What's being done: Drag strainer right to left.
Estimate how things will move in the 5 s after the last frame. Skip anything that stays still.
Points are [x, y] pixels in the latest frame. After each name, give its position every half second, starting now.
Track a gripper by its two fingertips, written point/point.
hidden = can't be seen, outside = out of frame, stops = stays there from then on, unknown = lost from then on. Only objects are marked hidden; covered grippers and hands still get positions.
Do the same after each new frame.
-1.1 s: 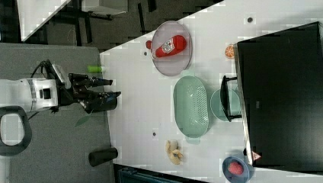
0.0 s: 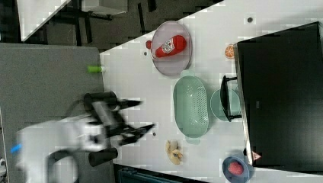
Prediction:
green oval strainer: [191, 107] [191, 107] [190, 107] [187, 107] [183, 107] [177, 107] [165, 109] [159, 110] [154, 107] [147, 108] [140, 109]
black robot gripper: [142, 102]/[155, 124] [163, 95]/[173, 116] [181, 89]/[188, 109] [179, 93]/[185, 113] [177, 98]/[181, 117] [174, 101]/[177, 120] [164, 102]/[167, 122] [157, 103]/[159, 122] [151, 101]/[153, 118] [144, 102]/[147, 118] [138, 103]/[141, 119]

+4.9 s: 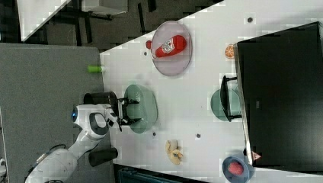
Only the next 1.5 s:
green oval strainer: [141, 109] [137, 111] stops
black robot gripper: [139, 103]/[141, 119] [137, 105]/[139, 121] [124, 104]/[128, 122] [101, 100]/[110, 121]

